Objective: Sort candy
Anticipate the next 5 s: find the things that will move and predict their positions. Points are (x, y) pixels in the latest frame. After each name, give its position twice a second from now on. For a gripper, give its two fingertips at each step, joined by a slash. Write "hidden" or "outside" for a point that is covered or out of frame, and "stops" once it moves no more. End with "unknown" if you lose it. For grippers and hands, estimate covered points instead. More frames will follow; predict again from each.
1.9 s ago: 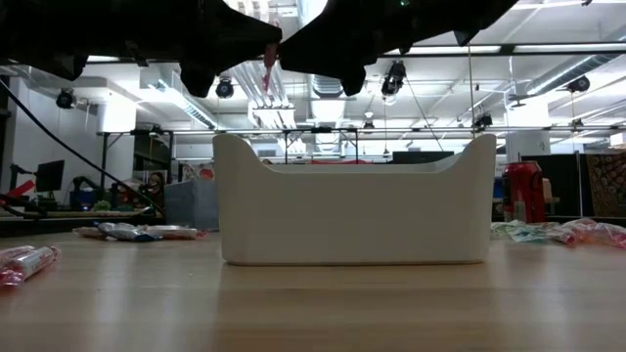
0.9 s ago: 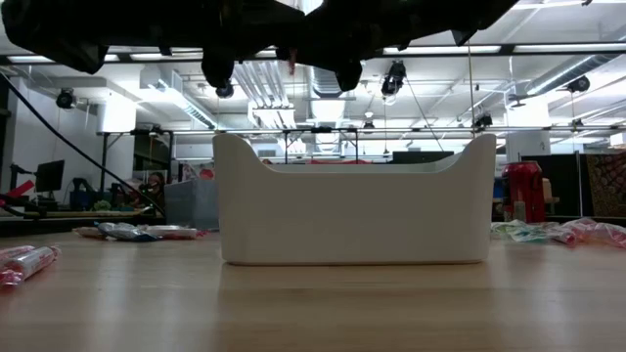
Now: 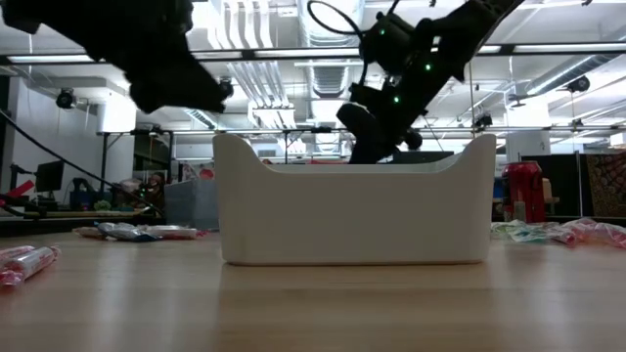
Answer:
green wrapped candy: hidden hidden hidden hidden hidden hidden hidden (353, 46) (298, 32) (269, 37) (265, 37)
robot's left gripper: (220, 108)/(222, 99) (193, 141)/(195, 135) (148, 173)/(143, 168) (164, 148)/(160, 140) (189, 116)/(188, 107) (210, 87)/(210, 79) (219, 82)/(219, 72) (241, 34)/(238, 13) (256, 30)/(256, 0) (274, 34)/(280, 11) (277, 25)/(277, 24)
robot's right gripper: (351, 168)/(355, 169) (348, 165)/(353, 167) (353, 131)/(356, 138) (482, 180)/(486, 181) (474, 221)/(482, 220) (466, 241)/(470, 240) (448, 185)/(448, 185) (361, 59)/(361, 59) (291, 24)/(291, 24) (279, 26)/(279, 26) (279, 32)/(279, 32)

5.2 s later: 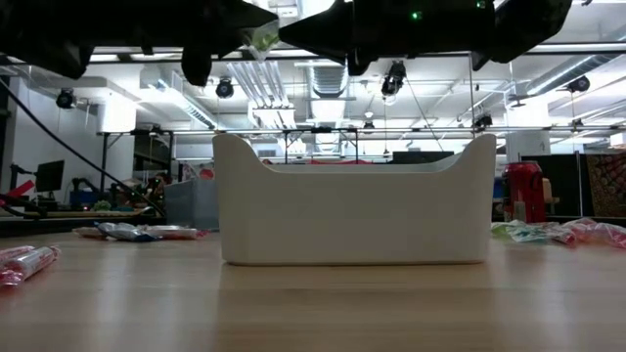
green wrapped candy: (264, 37) (230, 85) (206, 146) hidden hidden hidden hidden hidden hidden hidden hidden
red wrapped candy: (608, 234) (608, 234) (608, 234) (608, 234) (608, 234) (608, 234) (608, 234) (608, 234) (608, 234) (595, 211) (572, 173)
robot's left gripper: (275, 21)/(275, 21) (241, 73)/(241, 73) (224, 145)/(224, 145) (215, 181)/(215, 181) (213, 186)/(214, 186) (240, 129)/(241, 127) (238, 83)/(238, 80) (244, 78)/(244, 75) (246, 92)/(246, 89) (249, 95)/(249, 92) (249, 86)/(249, 82)
robot's right gripper: (279, 38)/(279, 38) (282, 51)/(282, 52) (283, 58)/(283, 58) (294, 55)/(294, 55) (325, 73)/(325, 73) (366, 112)/(366, 112) (545, 155)/(546, 156) outside outside outside outside

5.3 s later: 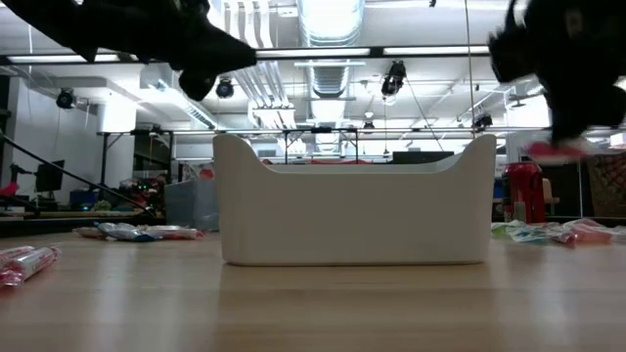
red wrapped candy: (559, 150) (401, 31) (338, 37) (332, 42) (333, 46) (334, 53) (334, 60) (331, 66) hidden (201, 182) hidden
robot's left gripper: (253, 58)/(252, 54) (268, 32)/(266, 27) (295, 40)/(291, 23) (303, 45)/(300, 29) (308, 44)/(305, 28) (318, 43)/(313, 25) (346, 56)/(346, 39) (345, 51)/(345, 49) (262, 129)/(262, 128) (205, 179)/(206, 179) (205, 171)/(211, 172)
robot's right gripper: (558, 151)/(558, 151) (398, 35)/(397, 36) (336, 46)/(336, 46) (330, 50)/(330, 50) (332, 56)/(332, 56) (334, 61)/(334, 61) (334, 68)/(334, 68) (335, 71)/(337, 71) (344, 55)/(350, 59) stops

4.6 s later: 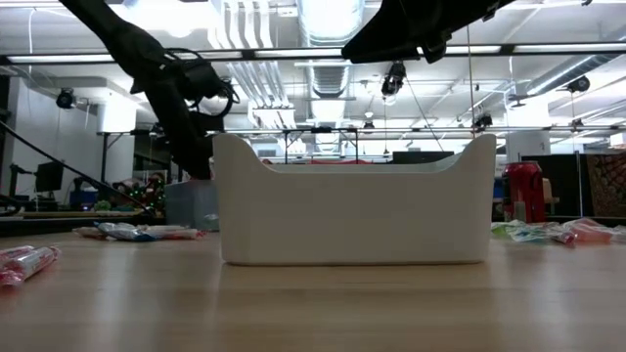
robot's left gripper: (205, 181)/(207, 182) (206, 165)/(213, 164) (184, 113)/(186, 102) outside outside outside outside outside outside outside (32, 132)/(32, 132)
robot's right gripper: (344, 58)/(350, 62) (344, 59)/(351, 63) (346, 63)/(352, 67) (348, 68)/(354, 70) stops

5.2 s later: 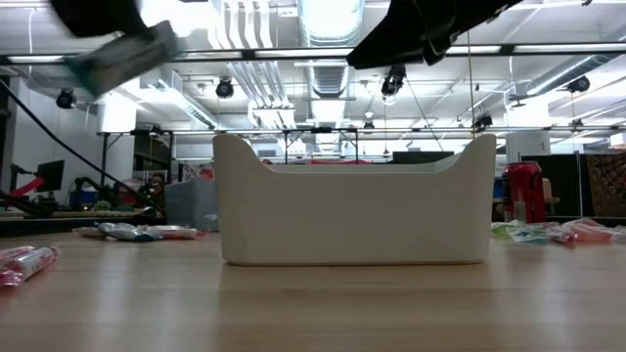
silver and blue snack bar: (123, 59) (240, 78) (336, 120) (338, 200) hidden hidden hidden hidden hidden hidden hidden
orange wrapped candy: (594, 232) (594, 232) (594, 232) (594, 232) (594, 232) (594, 232) (594, 232) (593, 232) (592, 232) (560, 199) (469, 130)
robot's left gripper: (155, 41)/(155, 41) outside (343, 86)/(345, 83) (322, 80)/(323, 74) (258, 49)/(255, 43) (230, 24)/(227, 18) (227, 19)/(224, 13) (228, 20)/(225, 14) (227, 22)/(225, 16) (233, 29)/(231, 23) (231, 50)/(229, 44)
robot's right gripper: (349, 63)/(353, 66) outside/(366, 0) outside (403, 28)/(405, 42) (471, 120)/(479, 127) (581, 163)/(586, 164) (623, 209)/(620, 203) (620, 241)/(614, 231) (623, 243)/(623, 243) (599, 208)/(599, 208) (477, 143)/(477, 143)

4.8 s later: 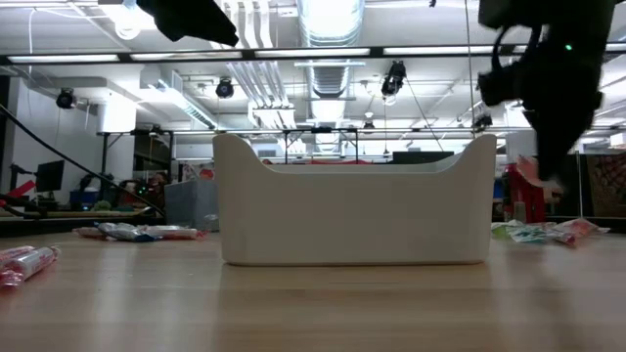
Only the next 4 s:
orange wrapped candy: (537, 175) (406, 90) (339, 73) (292, 87) (257, 107) hidden hidden hidden hidden
robot's left gripper: (233, 40)/(231, 34) (230, 51)/(228, 45) (205, 36)/(204, 30) (195, 50)/(193, 44) (175, 47)/(174, 40) (168, 46)/(167, 39) (168, 53)/(168, 47) (165, 71)/(165, 66) (160, 76)/(160, 70)
robot's right gripper: (546, 178)/(547, 178) (392, 91)/(392, 91) (330, 78)/(330, 78) (284, 97)/(284, 97) (249, 113)/(249, 113) (231, 145)/(231, 145) (227, 161)/(231, 163) (226, 167)/(238, 173) (225, 160)/(240, 166)

